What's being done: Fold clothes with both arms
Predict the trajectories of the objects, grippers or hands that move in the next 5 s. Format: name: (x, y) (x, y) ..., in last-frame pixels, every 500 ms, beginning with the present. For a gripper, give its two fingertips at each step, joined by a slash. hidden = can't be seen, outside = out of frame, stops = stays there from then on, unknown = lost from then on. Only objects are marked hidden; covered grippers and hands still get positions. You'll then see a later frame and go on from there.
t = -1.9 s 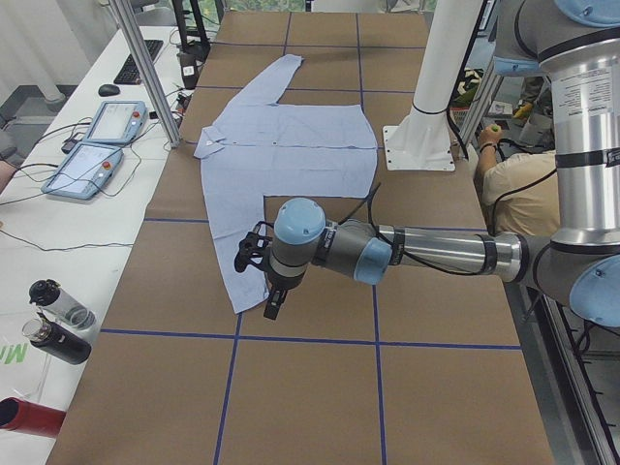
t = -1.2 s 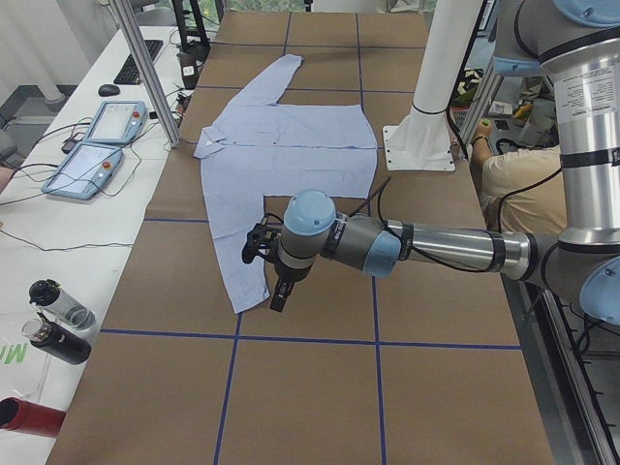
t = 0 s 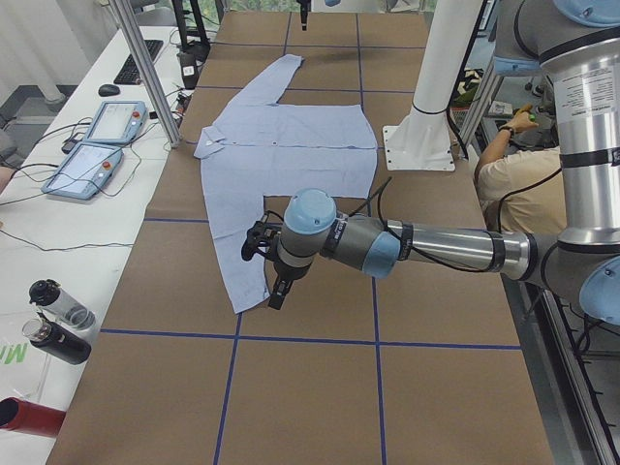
robot's right gripper: (305, 31)/(305, 23) (294, 44)/(298, 37) (296, 58)/(303, 52) (297, 61)/(304, 55) (299, 61)/(302, 59) (297, 58)/(297, 58) (282, 58)/(282, 58) (267, 88)/(267, 88) (255, 109)/(255, 109) (251, 121)/(251, 121) (250, 126)/(251, 126)

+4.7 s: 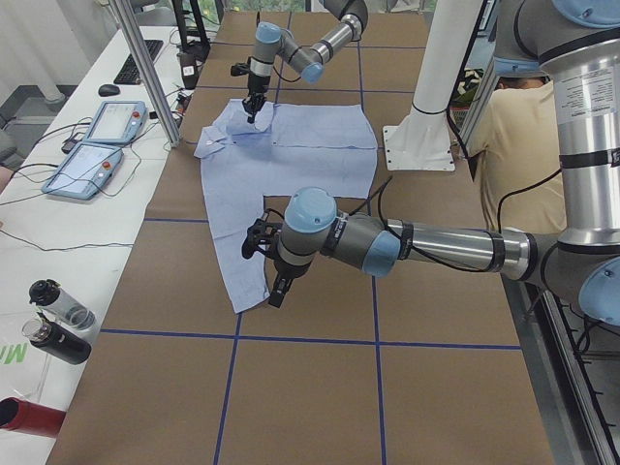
robot's left gripper: (275, 301)/(289, 270) (275, 301)/(289, 270) (275, 300)/(289, 269) (284, 290)/(297, 260) (277, 273)/(290, 243) (256, 285)/(266, 256) (248, 304)/(252, 276) (253, 312)/(253, 288) (256, 302)/(254, 279) (260, 303)/(257, 286) (262, 303)/(261, 288)
robot's right gripper: (250, 123)/(251, 123) (251, 127)/(251, 127) (250, 131)/(250, 130) (246, 138)/(256, 134) (248, 131)/(261, 127) (255, 113)/(268, 110) (257, 89)/(269, 88) (258, 80)/(271, 80) (263, 77)/(275, 77) stops

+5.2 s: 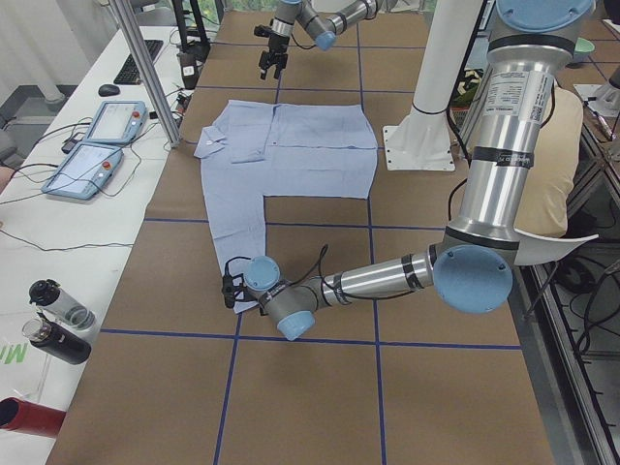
light blue shirt: (271, 171) (272, 169) (275, 164) (280, 157) (283, 153) (285, 151) stops
robot's left gripper: (263, 303)/(261, 289) (261, 289)/(261, 288) (245, 226)/(245, 225) (247, 157)/(247, 157) (257, 119)/(257, 119) (262, 97)/(262, 97) (271, 97)/(271, 97) (274, 93)/(270, 76) (274, 99)/(270, 78) (282, 114)/(279, 92) (293, 128)/(292, 106)
robot's right gripper: (263, 80)/(275, 80) (263, 81)/(275, 80) (262, 78)/(274, 77) (260, 73)/(273, 73) (255, 58)/(268, 58) (253, 55)/(266, 55) (252, 55)/(265, 55) (253, 54)/(266, 54) (254, 54)/(266, 54) (269, 62)/(281, 62) (305, 86)/(317, 84)

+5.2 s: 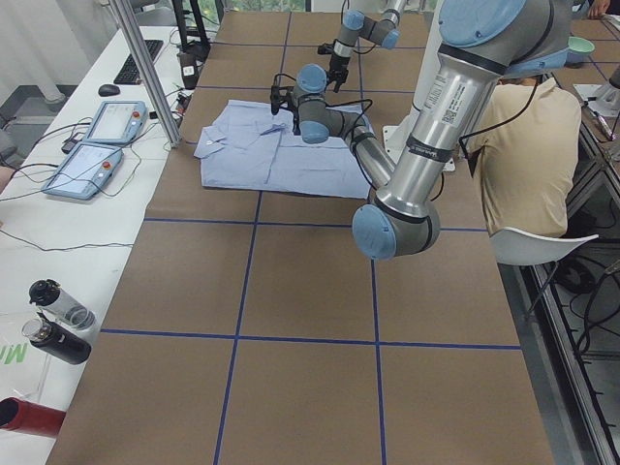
robot's left gripper: (294, 130)/(294, 107) (296, 133)/(296, 108) (296, 133)/(296, 109) (296, 136)/(295, 112) (296, 137)/(295, 113) (299, 142)/(297, 118) (325, 169)/(321, 149) (348, 191)/(342, 170) (363, 199)/(355, 183) (369, 199)/(363, 187) (371, 199)/(365, 189)
robot's right gripper: (321, 95)/(334, 93) (343, 104)/(356, 101) (349, 107)/(362, 103) (352, 107)/(364, 103) (357, 108)/(362, 106) (360, 106)/(360, 106) (359, 102)/(359, 102) stops

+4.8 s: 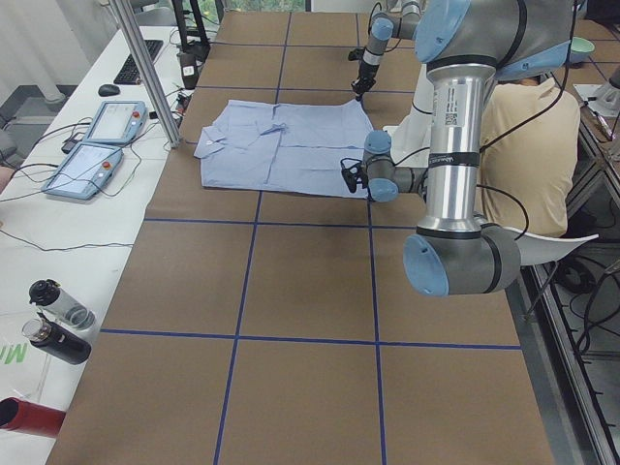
light blue shirt: (287, 149) (287, 149) (287, 149) (286, 149) (285, 147) (281, 145) (275, 143) (267, 143) (260, 143) (256, 143) (253, 143)
robot's left gripper: (371, 200)/(365, 188) (370, 200)/(364, 189) (368, 200)/(362, 190) (365, 197)/(363, 193) (362, 186)/(362, 186) (364, 163)/(364, 163) (341, 146)/(341, 146) (313, 139)/(313, 139) (295, 141)/(295, 141) (286, 140)/(286, 139) (267, 143)/(267, 143)
robot's right gripper: (358, 101)/(358, 101) (357, 100)/(358, 100) (357, 100)/(357, 100) (357, 100)/(357, 100) (357, 100)/(357, 99) (351, 90)/(351, 90) (334, 80)/(334, 80) (315, 73)/(315, 73) (297, 66)/(298, 66) (288, 64)/(288, 64) (278, 63)/(278, 63)

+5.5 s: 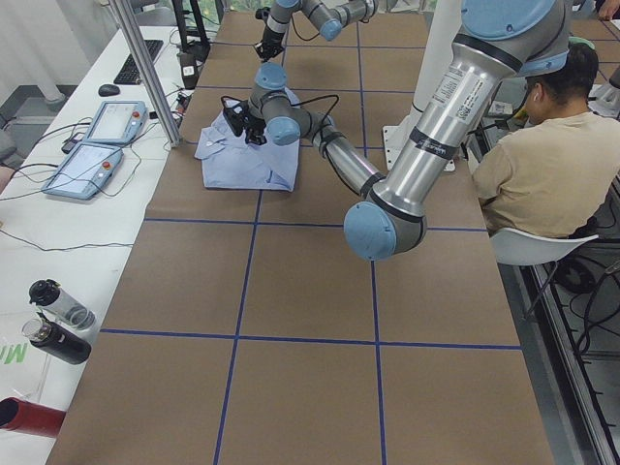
robot's left gripper: (248, 142)/(248, 142) (224, 150)/(224, 149) (212, 156)/(212, 156) (207, 163)/(207, 163) (203, 173)/(200, 167) (200, 171)/(196, 161) (211, 172)/(207, 162) (212, 173)/(208, 163) (213, 176)/(209, 167) stops
robot's right gripper: (263, 65)/(264, 65) (245, 73)/(245, 73) (234, 81)/(235, 81) (236, 90)/(236, 90) (232, 91)/(237, 90) (229, 86)/(241, 85) (262, 92)/(275, 91) (282, 101)/(295, 99) (283, 103)/(295, 102) (287, 104)/(288, 104) (289, 100)/(290, 100)

